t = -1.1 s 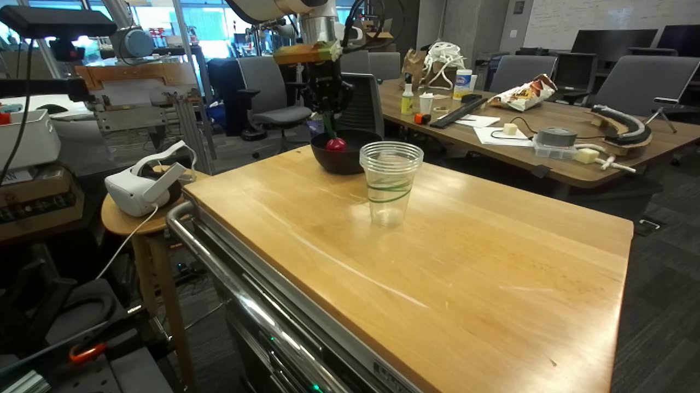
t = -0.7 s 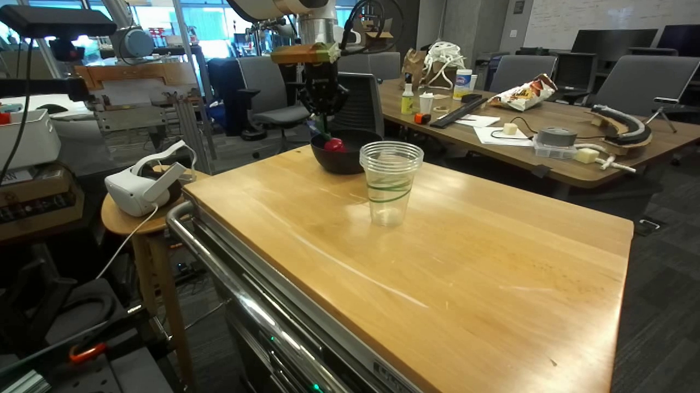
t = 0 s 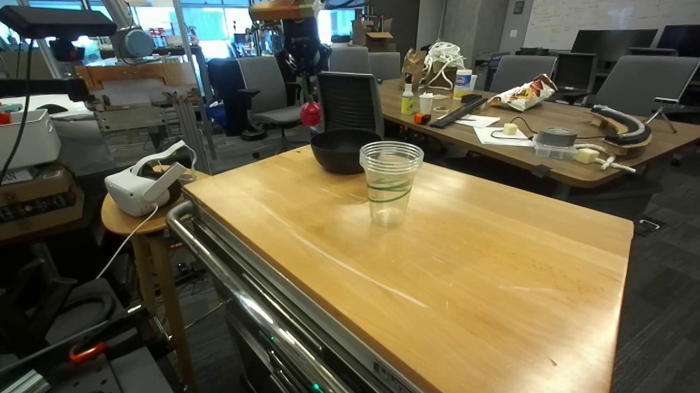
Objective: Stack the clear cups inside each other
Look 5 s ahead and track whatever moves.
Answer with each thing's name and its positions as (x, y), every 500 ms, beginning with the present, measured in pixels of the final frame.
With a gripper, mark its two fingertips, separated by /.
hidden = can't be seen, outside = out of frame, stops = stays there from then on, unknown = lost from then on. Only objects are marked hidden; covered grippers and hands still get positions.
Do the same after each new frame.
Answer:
red toy radish with green leaves: (310, 106) (276, 115) (259, 145) (259, 148) stops
gripper: (311, 93)/(310, 93) (277, 102)/(275, 102) (261, 132)/(259, 132) (280, 128)/(262, 126) (319, 101)/(284, 98) (352, 105)/(322, 106) (384, 102)/(360, 108) (376, 129)/(357, 135) (370, 135)/(348, 140) (366, 146)/(339, 152) (366, 131)/(338, 139)

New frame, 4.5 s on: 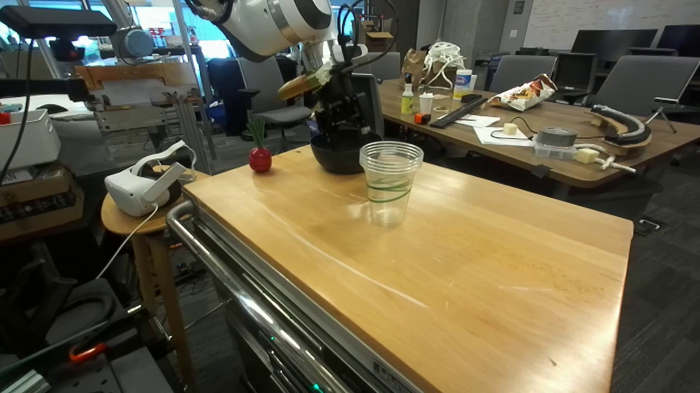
teal block: hidden hidden hidden hidden hidden (357, 134) (332, 124) (285, 147) (253, 169) (270, 168) (275, 172)
gripper: (366, 146)/(339, 152) (366, 131)/(338, 139) (369, 146)/(341, 153) (368, 161)/(350, 166) (367, 159)/(352, 162) (366, 134)/(352, 137) (338, 124)/(325, 125) (287, 149)/(278, 149) (246, 175)/(239, 174) (275, 173)/(263, 170) (280, 177)/(265, 174)

